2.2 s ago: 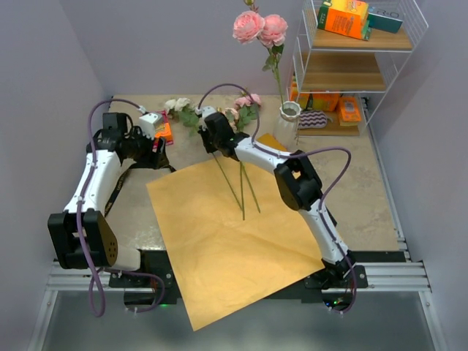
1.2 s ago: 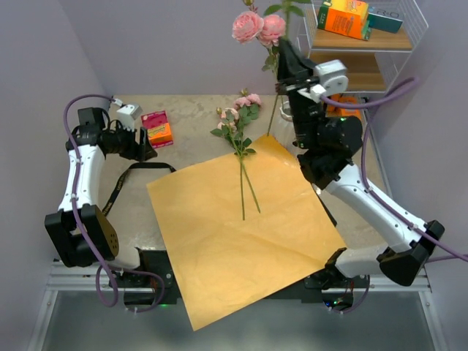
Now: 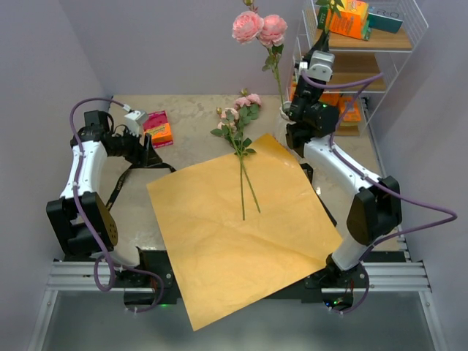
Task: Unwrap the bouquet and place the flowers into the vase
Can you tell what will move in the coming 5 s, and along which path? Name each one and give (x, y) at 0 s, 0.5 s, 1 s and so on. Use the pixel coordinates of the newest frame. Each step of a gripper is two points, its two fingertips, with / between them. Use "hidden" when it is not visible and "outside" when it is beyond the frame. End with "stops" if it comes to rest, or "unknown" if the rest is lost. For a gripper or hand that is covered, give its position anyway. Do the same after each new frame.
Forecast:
white rose stem: (327, 26) (327, 47) (327, 73) (328, 85) stops
peach rose stem: (237, 150) (237, 150) (237, 150) (237, 150) (237, 150) (237, 150) (236, 150) (233, 148) (225, 133) (240, 75) (299, 40)
robot's right gripper: (327, 29)/(327, 29) (317, 39)/(318, 39) (306, 61)/(326, 65) (251, 98)/(270, 93) (225, 142)/(236, 135) (231, 153)/(240, 148) (234, 152)/(239, 149) (235, 148)/(235, 148) (220, 149)/(220, 149) (240, 88)/(240, 87) (305, 39)/(305, 39)

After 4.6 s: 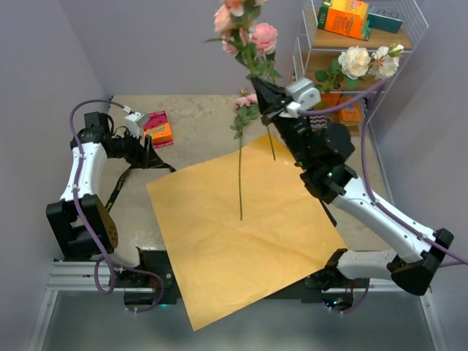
peach rose stem: (252, 62) (307, 37) (313, 33) (305, 52) (296, 72) (290, 85) stops
pink rose stem: (243, 143) (243, 143) (243, 143) (243, 143) (243, 143) (243, 143) (243, 143) (243, 143) (242, 143) (231, 127) (212, 97)
robot's right gripper: (253, 76)/(254, 76) (306, 37)/(306, 37) (311, 28)/(312, 29) (299, 39)/(300, 39) (291, 66)/(296, 66) (272, 92)/(292, 89) (226, 133)/(241, 127) (231, 146)/(242, 143) (234, 149)/(244, 147) (236, 147)/(236, 147) (222, 132)/(222, 131)

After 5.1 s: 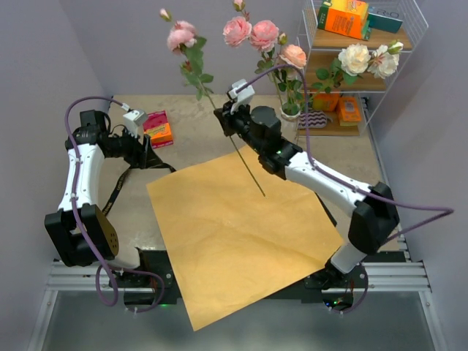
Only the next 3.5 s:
pink rose stem: (207, 89) (264, 36) (303, 22) (309, 26) (311, 26) (317, 42) (323, 58) (326, 66)
robot's right gripper: (217, 111)/(217, 111) (265, 39)/(265, 39) (303, 18)/(304, 18) (309, 26)/(309, 26) (310, 29)/(311, 29) (297, 55)/(318, 57) (263, 78)/(298, 73) (272, 130)/(302, 127)

